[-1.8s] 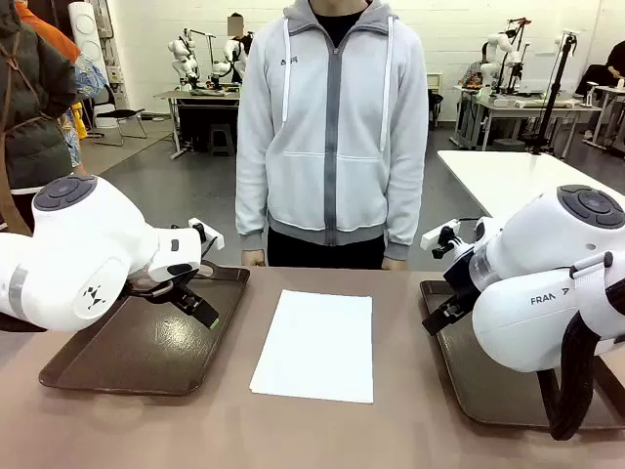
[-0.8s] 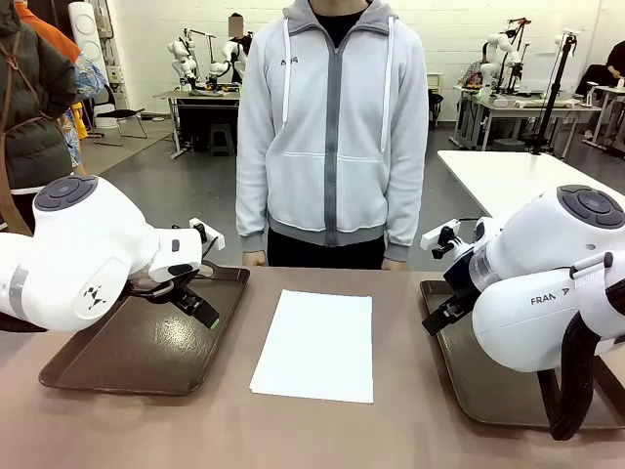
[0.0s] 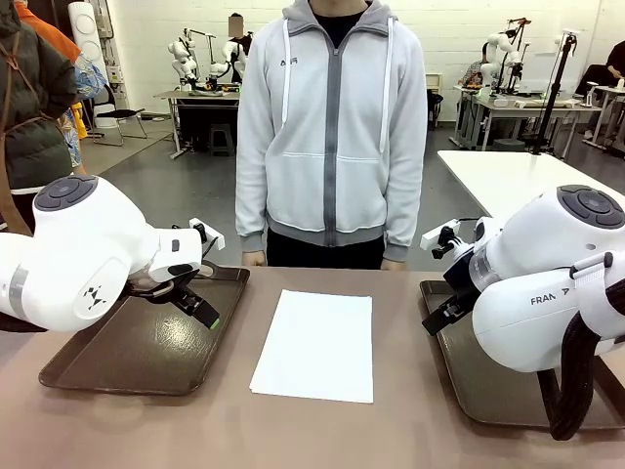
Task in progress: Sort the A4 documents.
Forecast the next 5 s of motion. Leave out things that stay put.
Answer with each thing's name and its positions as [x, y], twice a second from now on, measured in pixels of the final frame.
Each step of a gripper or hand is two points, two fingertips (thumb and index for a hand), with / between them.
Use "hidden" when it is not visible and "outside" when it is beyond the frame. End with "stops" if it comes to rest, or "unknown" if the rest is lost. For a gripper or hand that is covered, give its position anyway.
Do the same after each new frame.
hand on the left: [264, 268]/[256, 273] [264, 268]/[256, 273] [264, 268]/[256, 273] [264, 268]/[256, 273] [264, 268]/[256, 273] [263, 268]/[255, 273] [263, 268]/[255, 273] [265, 267]/[257, 272] [270, 261]/[262, 268] [287, 282]/[270, 292] [282, 290]/[270, 294]
hand on the right: [383, 272]/[391, 277] [383, 272]/[391, 277] [383, 272]/[391, 277] [383, 272]/[391, 277] [383, 272]/[391, 277] [382, 272]/[390, 277] [382, 272]/[390, 277] [382, 271]/[390, 276] [374, 268]/[383, 273] [370, 271]/[378, 277] [368, 279]/[373, 289]
robot's left gripper: [213, 324]/[182, 302] [213, 324]/[182, 302] [213, 324]/[182, 302] [190, 289]/[156, 274] [135, 241]/[101, 231] [121, 235]/[93, 229] [125, 236]/[99, 231] stops
robot's right gripper: [461, 306]/[428, 327] [461, 306]/[428, 327] [461, 306]/[428, 327] [481, 278]/[445, 296] [549, 236]/[512, 245] [602, 222]/[565, 227] stops

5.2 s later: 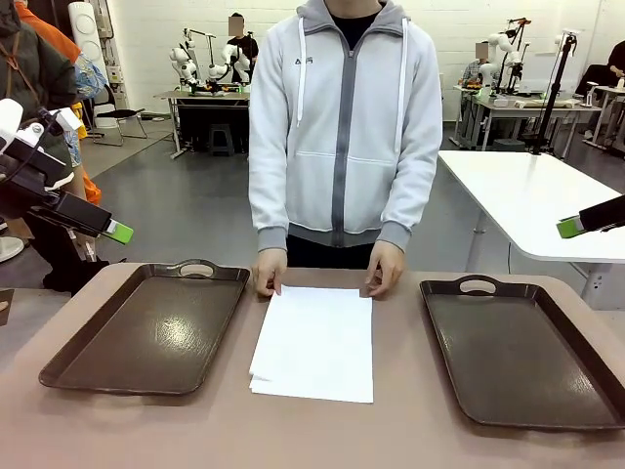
white A4 sheet: [312, 332] [322, 302] [331, 272] [337, 258] [341, 254] [343, 249] [347, 246] [358, 249] [362, 248] [351, 243] [348, 240]
hand on the left: [279, 293]/[270, 294] [289, 268]/[279, 271] [298, 243]/[288, 248] [304, 234]/[294, 239] [304, 231]/[295, 237] [298, 231]/[289, 237] [263, 236]/[247, 246] [212, 237]/[180, 249] [213, 237]/[182, 251] [207, 236]/[177, 253] [205, 236]/[175, 254]
hand on the right: [367, 282]/[371, 294] [370, 266]/[377, 275] [372, 251]/[383, 256] [375, 243]/[388, 246] [376, 241]/[390, 244] [378, 240]/[392, 242] [385, 239]/[398, 241] [391, 242]/[405, 244] [393, 239]/[406, 242] [383, 235]/[397, 238] [380, 234]/[394, 236]
robot's left gripper: [126, 236]/[100, 232] [126, 236]/[100, 232] [126, 236]/[100, 232] [126, 236]/[100, 232] [126, 236]/[100, 232] [126, 236]/[100, 232] [126, 236]/[100, 232] [126, 236]/[100, 232] [126, 236]/[100, 232] [136, 245]/[110, 245] [211, 244]/[186, 264]

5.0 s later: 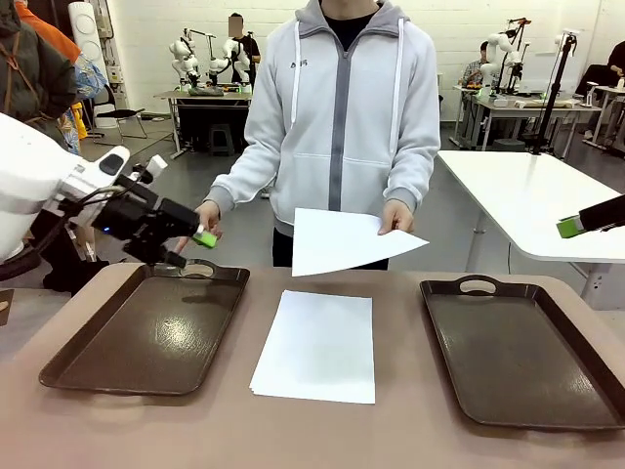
white A4 sheet: [348, 240] [345, 239] [338, 236] [336, 234] [335, 232] [334, 232] [335, 232] [333, 234] [334, 238] [337, 246] [336, 251]
hand on the left: [205, 236]/[175, 254] [205, 236]/[175, 254] [204, 236]/[175, 254] [203, 238]/[176, 256] [207, 244]/[181, 264] stops
hand on the right: [380, 234]/[394, 236] [378, 233]/[392, 236] [374, 231]/[389, 234] [372, 229]/[386, 233] [370, 227]/[385, 231] [369, 227]/[384, 231] [370, 227]/[385, 231] [370, 229]/[385, 233] [371, 228]/[385, 233] [372, 225]/[385, 233] [378, 225]/[386, 236]
robot's left gripper: [211, 244]/[186, 264] [240, 229]/[222, 262] [278, 221]/[262, 255] [298, 221]/[283, 255] [301, 209]/[291, 247] [308, 210]/[302, 248] [310, 220]/[306, 245] [309, 230]/[308, 236] stops

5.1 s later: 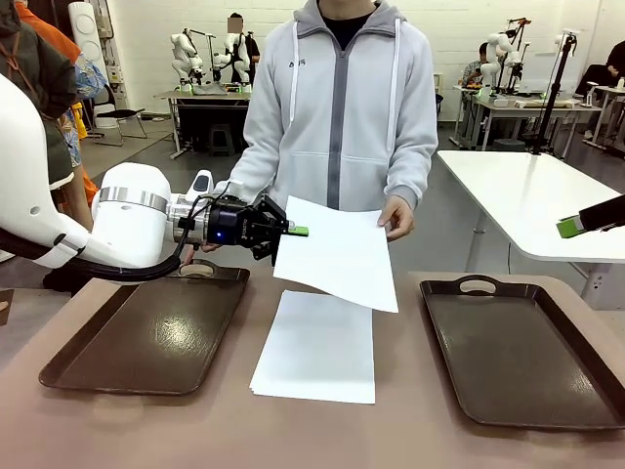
white A4 sheet: [336, 252] [334, 254] [327, 250] [320, 246] [313, 242] [300, 252] [273, 265] [237, 283] [199, 302] [172, 304] [163, 317]
hand on the left: [206, 245]/[182, 266] [206, 245]/[182, 266] [206, 244]/[183, 264] [207, 243]/[185, 262] [207, 241]/[186, 260] [209, 238]/[188, 260] [209, 237]/[188, 260] [209, 237]/[189, 259] [210, 237]/[189, 258] [212, 240]/[196, 248] [213, 240]/[189, 259]
hand on the right: [379, 225]/[386, 237] [380, 228]/[384, 239] [371, 159]/[375, 161] [363, 90]/[367, 83] [355, 21]/[358, 5] outside [339, 201]/[339, 210] [359, 232]/[362, 239] [384, 270]/[392, 275] stops
robot's left gripper: [307, 233]/[307, 233] [307, 233]/[307, 233] [307, 233]/[307, 233] [307, 233]/[307, 233] [317, 225]/[317, 225] [295, 223]/[294, 224] [264, 232]/[264, 232] [227, 256]/[227, 256] [194, 270]/[194, 270] [161, 275]/[161, 275] [149, 292]/[149, 292]

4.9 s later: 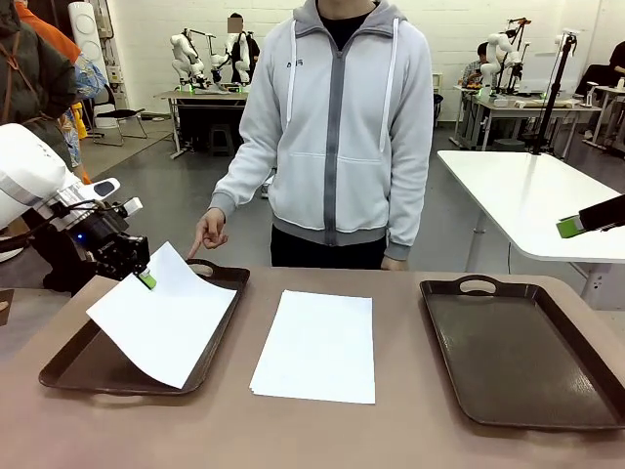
hand on the left: [213, 240]/[188, 259] [213, 239]/[189, 258] [227, 237]/[216, 250] [262, 255]/[252, 261] [266, 264]/[257, 266] stops
robot's left gripper: [151, 289]/[150, 289] [143, 300]/[142, 301] [143, 307]/[143, 307] [152, 303]/[148, 304] [158, 298]/[140, 307] [155, 288]/[123, 299] [158, 283]/[124, 295] [159, 283]/[124, 296] [159, 283]/[124, 296] [159, 283]/[124, 296] [186, 264]/[154, 268]

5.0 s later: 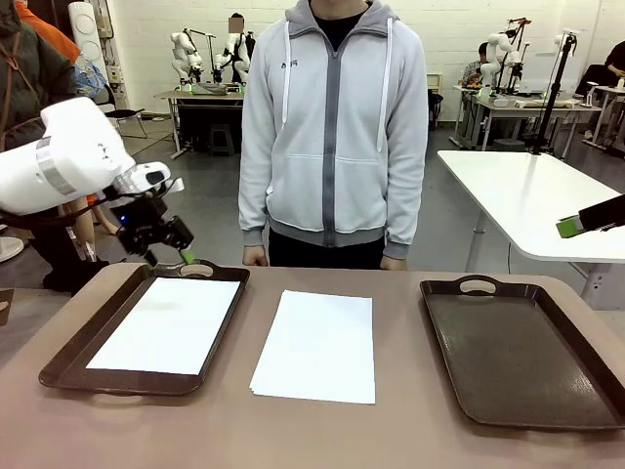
white A4 sheet: [320, 346] [320, 346] [320, 346] [320, 346] [320, 346] [320, 346] [320, 346] [317, 338] [314, 310] [333, 255] [341, 249]
hand on the left: [266, 266]/[257, 270] [266, 266]/[257, 270] [266, 265]/[257, 269] [267, 264]/[258, 267] [267, 262]/[259, 266] [273, 253]/[263, 259] [284, 266]/[270, 271] [284, 288]/[273, 290] [273, 264]/[267, 267] [286, 236]/[275, 237] [293, 233]/[284, 234]
hand on the right: [382, 270]/[390, 275] [382, 270]/[390, 275] [381, 270]/[389, 274] [379, 269]/[387, 274] [377, 268]/[385, 274] [376, 266]/[386, 272] [371, 277]/[383, 283] [364, 291]/[375, 301] [368, 271]/[373, 285] [366, 237]/[377, 246] [372, 235]/[386, 240]
robot's left gripper: [186, 264]/[154, 268] [181, 217]/[158, 216] [148, 210]/[144, 200] [136, 198]/[126, 191] [135, 204]/[126, 197] stops

